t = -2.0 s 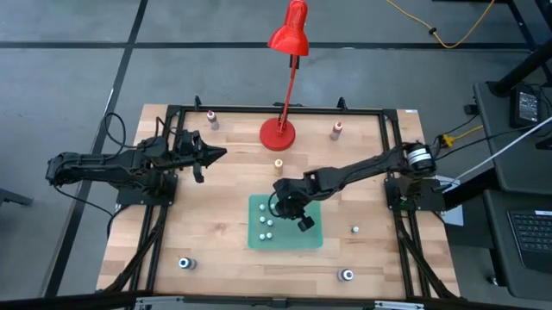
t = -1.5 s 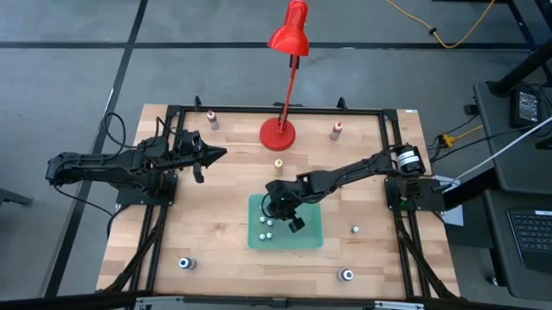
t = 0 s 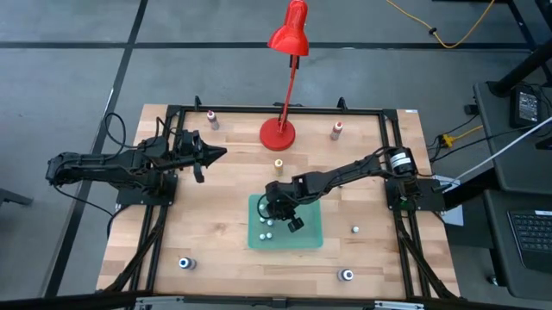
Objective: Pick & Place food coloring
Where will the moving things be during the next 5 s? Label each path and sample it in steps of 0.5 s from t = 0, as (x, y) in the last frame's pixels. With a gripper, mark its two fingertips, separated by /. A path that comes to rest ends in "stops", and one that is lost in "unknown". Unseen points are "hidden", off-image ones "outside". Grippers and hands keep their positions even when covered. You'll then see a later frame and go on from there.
robot's right gripper: (275, 216)/(273, 213) (275, 216)/(273, 212) (269, 216)/(265, 209) (276, 198)/(273, 189) (320, 188)/(315, 181) (319, 181)/(312, 169) (318, 184)/(307, 172) (312, 186)/(304, 177) (312, 188)/(305, 181) stops

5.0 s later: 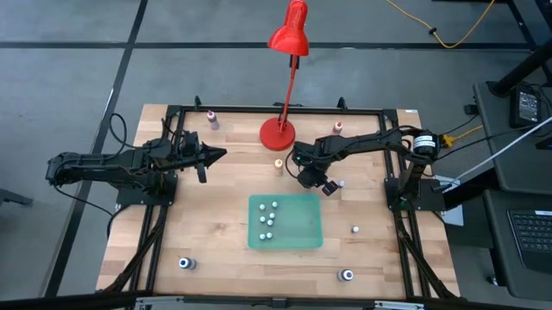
robot's right gripper: (310, 187)/(308, 184) (310, 181)/(308, 178) (307, 175)/(305, 172) (314, 186)/(312, 182) (307, 199)/(304, 195) (290, 220)/(287, 216) (283, 227)/(281, 223) (276, 230)/(274, 226) stops

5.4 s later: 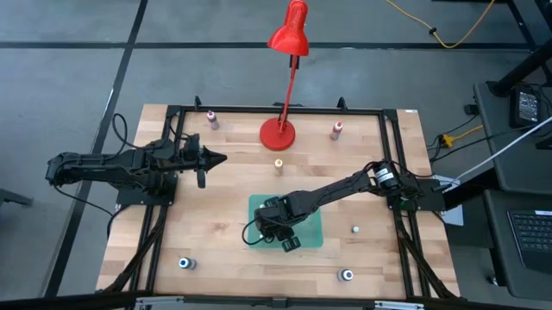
robot's right gripper: (278, 235)/(275, 228) (283, 223)/(280, 214) (307, 200)/(305, 190) (346, 186)/(346, 176) (348, 187)/(348, 173) (342, 185)/(344, 169) (338, 184)/(346, 173) (337, 187)/(347, 177) (337, 186)/(344, 180) (339, 185)/(341, 183) (334, 184)/(335, 182)

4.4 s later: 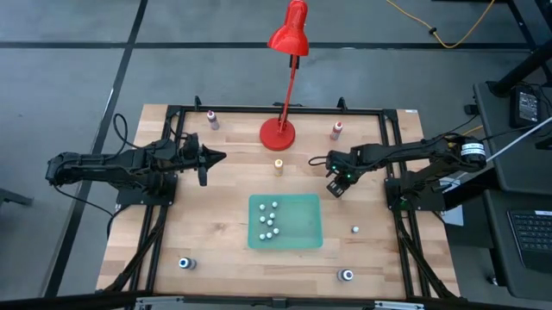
robot's right gripper: (339, 184)/(341, 183) (334, 186)/(336, 184) (325, 179)/(325, 176) (316, 185)/(315, 181) (295, 202)/(293, 199) (286, 207)/(285, 204) (282, 210)/(281, 206) (283, 213)/(281, 209) (282, 215)/(280, 211) (284, 216)/(281, 209) (292, 203)/(290, 196)

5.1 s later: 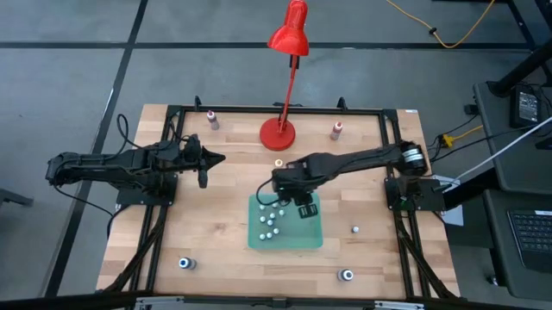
small white-capped food coloring bottle: (354, 229) (354, 229) (354, 229) (354, 229) hidden hidden hidden hidden (338, 215) hidden hidden
robot's right gripper: (297, 200)/(295, 193) (332, 199)/(333, 191) (361, 218)/(361, 210) (366, 224)/(368, 218) (356, 226)/(364, 216) (352, 231)/(362, 221) (353, 232)/(358, 226) (355, 232)/(357, 229) (347, 225)/(349, 222) (333, 215)/(332, 210) (319, 218)/(318, 213)

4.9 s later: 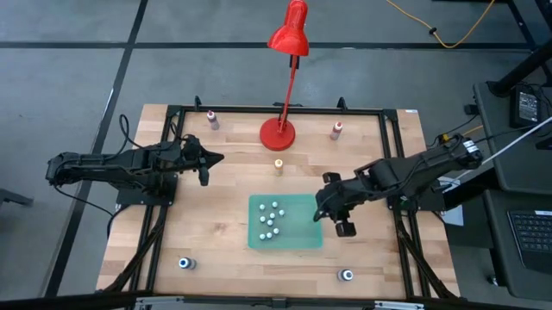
robot's left gripper: (225, 156)/(225, 157) (225, 156)/(225, 157) (224, 156)/(225, 157) (224, 156)/(225, 157) (224, 157)/(224, 157) (224, 157)/(224, 158) (224, 157)/(224, 158) (224, 157)/(224, 157) (225, 154)/(225, 154) (215, 125)/(218, 128) (211, 104)/(222, 109)
robot's right gripper: (322, 217)/(321, 212) (306, 224)/(305, 219) (289, 227)/(288, 223) (281, 224)/(280, 220) (280, 228)/(279, 223) (279, 228)/(278, 224) (279, 229)/(278, 221) (277, 205)/(276, 196) (287, 170)/(288, 161) (305, 150)/(306, 142) (315, 133)/(317, 124)

